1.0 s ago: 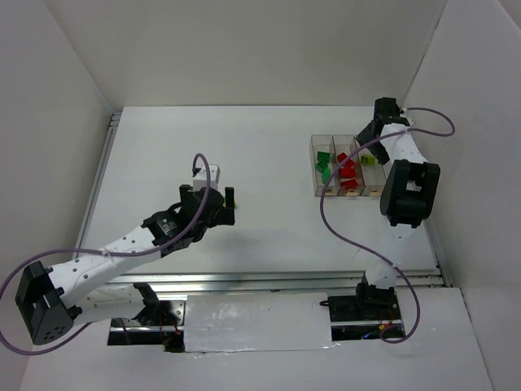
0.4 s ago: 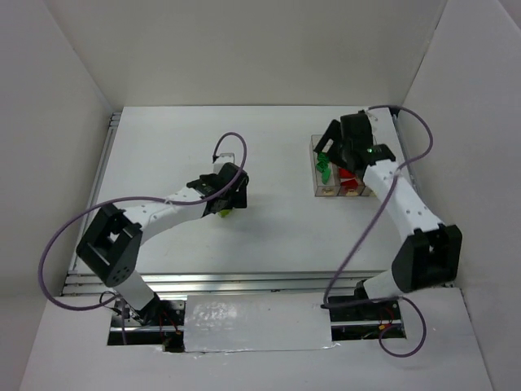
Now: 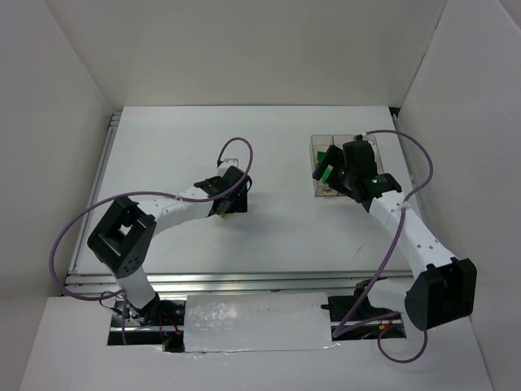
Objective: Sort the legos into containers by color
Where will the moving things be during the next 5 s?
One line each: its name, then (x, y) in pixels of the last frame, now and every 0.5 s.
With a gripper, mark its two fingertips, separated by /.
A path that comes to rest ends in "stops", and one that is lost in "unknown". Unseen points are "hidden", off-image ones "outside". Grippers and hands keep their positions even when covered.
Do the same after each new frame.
long lime-green lego brick: (228, 209) hidden hidden (274, 246) (276, 250) (278, 253) (275, 250) (271, 244) (255, 228) (248, 223) (253, 220)
small dark green lego brick: hidden hidden hidden (276, 239) (279, 243) (281, 246) (298, 221) (324, 183) (350, 151) (329, 160) (323, 177)
robot's left gripper: (217, 205)/(239, 205) (220, 211)/(234, 212) (235, 218)/(241, 220) (266, 242)/(267, 250) (272, 253)/(272, 262) (271, 252)/(271, 261) (271, 252)/(271, 260) (268, 251)/(269, 259) (249, 233)/(255, 239) (243, 230)/(249, 234) (246, 228)/(252, 233)
robot's right gripper: (315, 174)/(338, 186) (317, 171)/(340, 183) (308, 174)/(329, 185) (280, 201)/(297, 206) (268, 239)/(282, 240) (271, 241)/(280, 241) (272, 240)/(278, 240) (304, 188)/(310, 192) (350, 146)/(356, 153) (326, 157)/(333, 163) (317, 157)/(333, 168)

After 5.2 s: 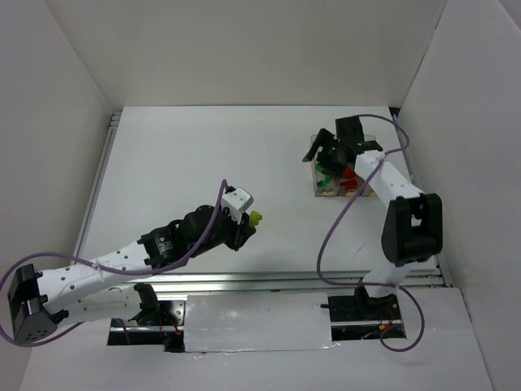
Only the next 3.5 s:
long lime-green lego brick: (254, 218) (261, 210) (267, 209) (304, 189) (380, 158) (376, 171) (370, 178) (370, 178)
robot's left gripper: (249, 223)/(255, 229) (257, 212)/(263, 218) (262, 213)/(267, 219) (234, 197)/(261, 212) (182, 209)/(212, 217) (178, 217)/(208, 225) (141, 201)/(173, 194) (116, 194)/(149, 184)
robot's right gripper: (303, 160)/(322, 172) (259, 207)/(272, 209) (260, 207)/(265, 208) (306, 167)/(313, 171) (386, 146)/(391, 154) (379, 148)/(395, 168) (334, 142)/(359, 156) (382, 193)/(410, 199)

